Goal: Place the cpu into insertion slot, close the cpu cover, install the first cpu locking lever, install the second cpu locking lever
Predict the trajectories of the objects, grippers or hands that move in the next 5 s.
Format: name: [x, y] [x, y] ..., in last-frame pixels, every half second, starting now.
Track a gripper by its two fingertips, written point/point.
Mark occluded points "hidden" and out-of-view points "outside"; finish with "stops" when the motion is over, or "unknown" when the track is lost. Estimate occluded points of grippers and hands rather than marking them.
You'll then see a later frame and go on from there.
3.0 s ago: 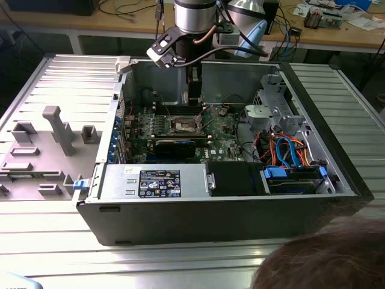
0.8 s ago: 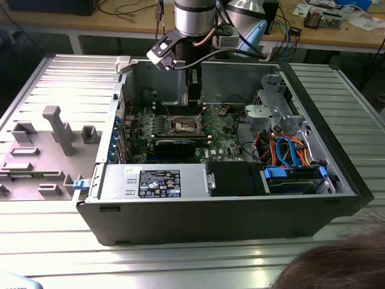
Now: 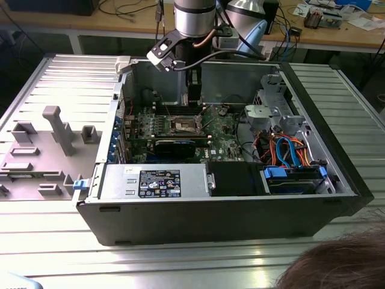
square silver CPU: [192, 100] [192, 100] [191, 101] [190, 103] [189, 104] [189, 106] [188, 107] [188, 108] stops
gripper: [193, 113]/[192, 101] [193, 113]/[192, 101] [193, 113]/[192, 102] [192, 115]/[192, 104] [191, 116]/[190, 104] [191, 117]/[189, 106] [190, 119]/[189, 107] [190, 120]/[189, 108] stops

